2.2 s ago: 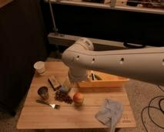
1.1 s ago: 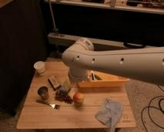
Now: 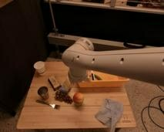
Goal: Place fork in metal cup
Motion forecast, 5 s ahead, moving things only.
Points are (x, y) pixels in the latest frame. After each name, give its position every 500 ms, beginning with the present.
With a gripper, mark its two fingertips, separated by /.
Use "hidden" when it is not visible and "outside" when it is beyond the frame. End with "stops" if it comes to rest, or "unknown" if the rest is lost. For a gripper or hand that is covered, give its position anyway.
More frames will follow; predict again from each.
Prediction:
robot's right gripper: (67, 87)/(87, 79) (67, 87)/(87, 79) (67, 87)/(87, 79) (63, 87)/(84, 85) (60, 91)/(80, 90) (55, 96)/(75, 94) (55, 97)/(74, 94) (52, 95)/(72, 96) (49, 95)/(69, 97) (51, 98)/(70, 99) (53, 101)/(66, 102)

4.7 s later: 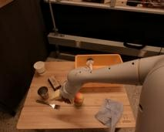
robot's right gripper: (52, 99)/(69, 100) (52, 102)/(65, 103) (51, 103)/(64, 104) (51, 103)/(65, 103) (51, 103)/(64, 103) (52, 104)/(65, 104) (53, 105)/(65, 106) (52, 106)/(65, 106) (51, 106)/(64, 106) (51, 105)/(63, 106) (54, 105)/(61, 106)

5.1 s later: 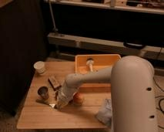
metal fork: (48, 104) (48, 104) (48, 104) (45, 103) (42, 102) (43, 97) (48, 90) (51, 88) (50, 90) (48, 89) (48, 89)
robot's right gripper: (54, 105)/(60, 106) (55, 105)/(60, 105) (54, 103)/(59, 104) (49, 103)/(54, 103) (49, 101)/(54, 101) (52, 92)/(57, 93) (58, 83)/(63, 84) (61, 83)/(66, 85) (60, 85)/(65, 86) (56, 83)/(61, 84) (53, 83)/(58, 84)

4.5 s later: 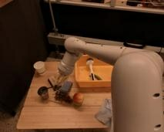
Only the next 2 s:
robot's right gripper: (56, 83)/(61, 84) (53, 83)/(58, 84) (53, 83)/(59, 84) (52, 84)/(58, 85) (47, 84)/(61, 86)

